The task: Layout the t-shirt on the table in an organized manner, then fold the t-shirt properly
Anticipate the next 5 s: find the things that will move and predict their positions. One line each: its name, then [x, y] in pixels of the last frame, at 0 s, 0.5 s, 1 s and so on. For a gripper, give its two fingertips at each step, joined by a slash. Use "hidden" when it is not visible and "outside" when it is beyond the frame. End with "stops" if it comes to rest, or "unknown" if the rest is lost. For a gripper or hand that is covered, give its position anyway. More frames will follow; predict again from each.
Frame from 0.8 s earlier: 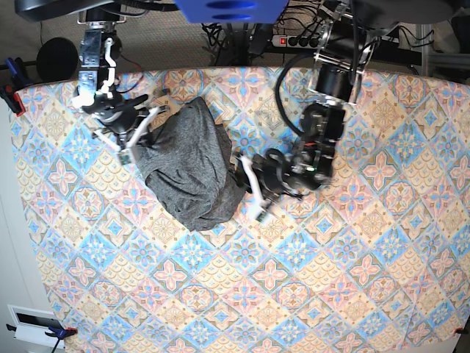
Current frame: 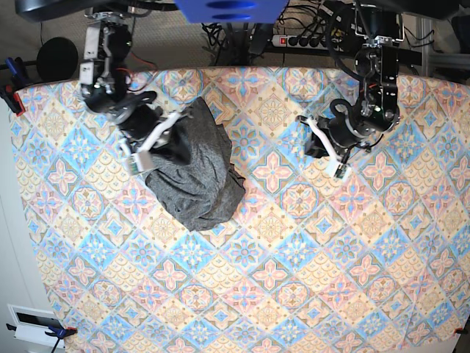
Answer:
grey t-shirt: [192, 168] [192, 168] [186, 170] [170, 177] [149, 183] [110, 186] [84, 183] [71, 180] [68, 176] stops
robot's left gripper: [310, 151]/[306, 149] [327, 135]/[327, 135] [331, 137]/[331, 137] [331, 138]/[331, 138] [333, 141]/[333, 141] [333, 143]/[333, 143] [333, 143]/[333, 143] [333, 143]/[333, 143] [333, 143]/[333, 143] [341, 154]/[341, 154] [330, 98]/[330, 98]
robot's right gripper: [188, 153]/[188, 153] [253, 182]/[253, 182] [250, 141]/[250, 141] [226, 165]/[226, 165] [173, 187]/[173, 187] [123, 186]/[123, 186] [89, 179]/[89, 179] [77, 176]/[77, 176] [71, 189]/[71, 189] [50, 190]/[50, 190] [29, 96]/[29, 96]

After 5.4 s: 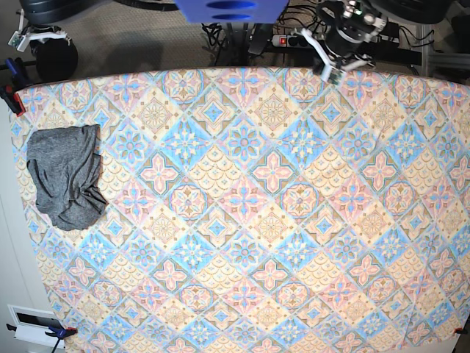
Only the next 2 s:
robot's left gripper: [311, 67]/[311, 67] [285, 24]/[285, 24] [318, 6]/[318, 6] [325, 35]/[325, 35] [292, 54]/[292, 54]
robot's right gripper: [43, 50]/[43, 50] [82, 22]/[82, 22] [134, 14]/[134, 13] [176, 13]/[176, 13] [173, 26]/[173, 26]

